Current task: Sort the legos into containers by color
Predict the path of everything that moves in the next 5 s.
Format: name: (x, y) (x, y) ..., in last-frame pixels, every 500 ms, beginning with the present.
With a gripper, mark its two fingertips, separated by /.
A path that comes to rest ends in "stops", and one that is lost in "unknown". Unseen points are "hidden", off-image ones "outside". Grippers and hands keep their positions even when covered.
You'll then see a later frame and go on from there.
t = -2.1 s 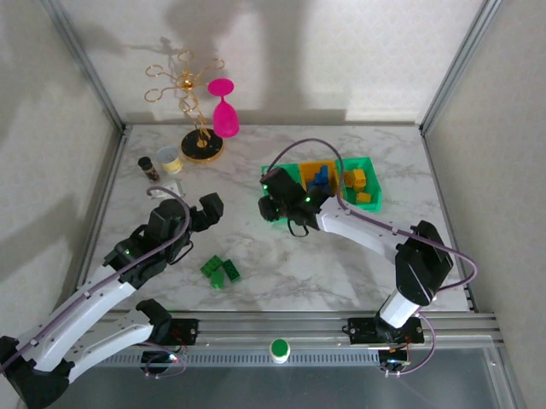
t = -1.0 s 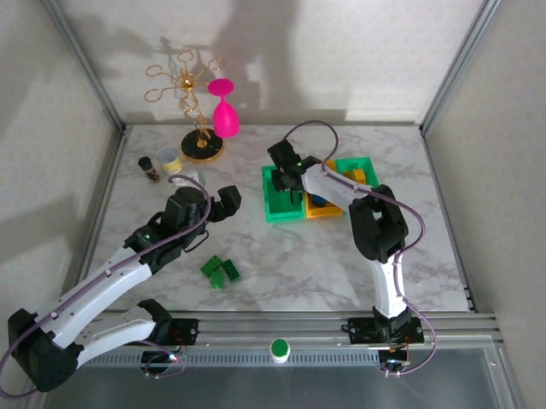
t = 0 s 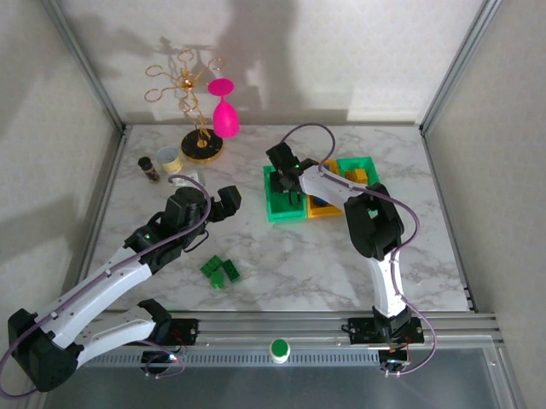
robot's left gripper: (204, 198)/(233, 190) (200, 199)/(229, 191) (179, 214)/(208, 203) (171, 223)/(200, 210) (170, 224)/(199, 212) (170, 225)/(199, 213) (170, 226)/(199, 213) (175, 220)/(203, 207) (189, 204)/(217, 192) (195, 198)/(223, 187) (195, 198)/(223, 187)
robot's right gripper: (277, 184)/(289, 183) (271, 171)/(286, 169) (242, 242)/(259, 232) (227, 277)/(244, 264) (228, 283)/(244, 271) (228, 278)/(240, 269) (231, 275)/(238, 269) (244, 243)/(252, 239) (278, 195)/(287, 194) stops

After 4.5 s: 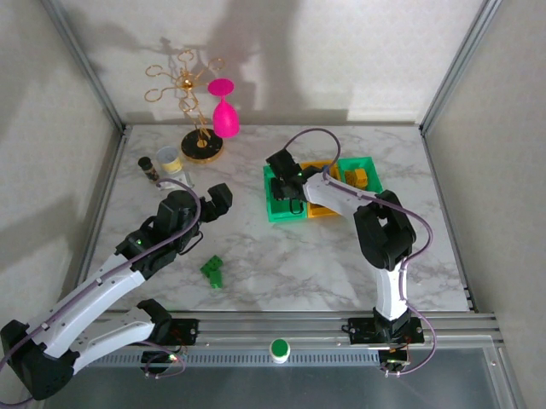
robot's left gripper: (195, 198)/(223, 187) (195, 198)/(223, 187) (195, 198)/(223, 187) (185, 203)/(213, 192) (166, 218)/(194, 204) (159, 222)/(186, 207) (159, 223)/(186, 207) (159, 222)/(186, 207) (165, 217)/(192, 202) (185, 205)/(213, 192) (191, 202)/(218, 190)
robot's right gripper: (280, 190)/(288, 190) (279, 191)/(288, 191) (277, 182)/(291, 182) (252, 214)/(269, 210) (221, 268)/(239, 257) (209, 284)/(228, 272) (212, 282)/(226, 272) (219, 280)/(227, 275) (240, 237)/(248, 234) (275, 202)/(284, 202) (280, 190)/(288, 190)

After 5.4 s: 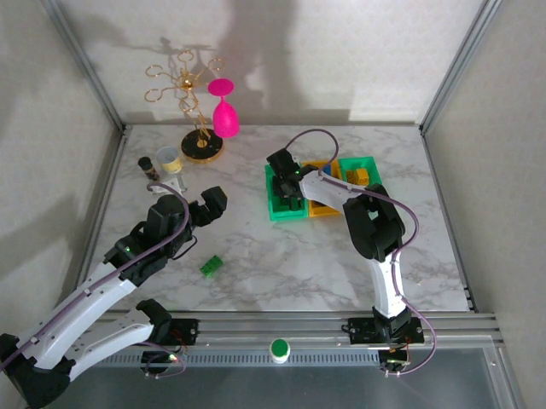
robot's left gripper: (191, 202)/(218, 190) (191, 202)/(218, 190) (182, 205)/(209, 193) (170, 216)/(197, 202) (163, 220)/(191, 205) (161, 220)/(189, 205) (159, 220)/(187, 204) (159, 219)/(187, 204) (160, 219)/(188, 204) (163, 218)/(190, 203) (171, 210)/(199, 196)
robot's right gripper: (281, 188)/(292, 188) (277, 176)/(292, 176) (253, 192)/(271, 190) (232, 254)/(251, 248) (213, 270)/(233, 263) (201, 272)/(220, 264) (193, 266)/(212, 258) (207, 266)/(224, 257) (212, 266)/(223, 260) (216, 264)/(224, 260) (243, 231)/(251, 228)

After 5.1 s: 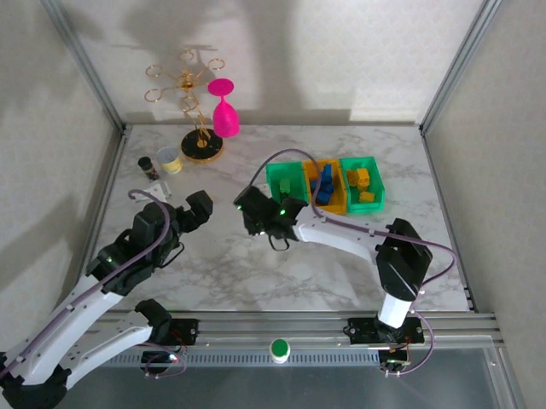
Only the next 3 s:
robot's left gripper: (176, 208)/(203, 194) (190, 203)/(218, 191) (190, 202)/(217, 190) (189, 203)/(216, 191) (187, 201)/(215, 189) (139, 194)/(167, 175) (138, 212)/(167, 198)
robot's right gripper: (252, 221)/(261, 219) (279, 199)/(287, 198) (278, 195)/(286, 194) (276, 192)/(288, 192) (277, 166)/(302, 167) (396, 174)/(424, 191) (376, 195)/(405, 204)

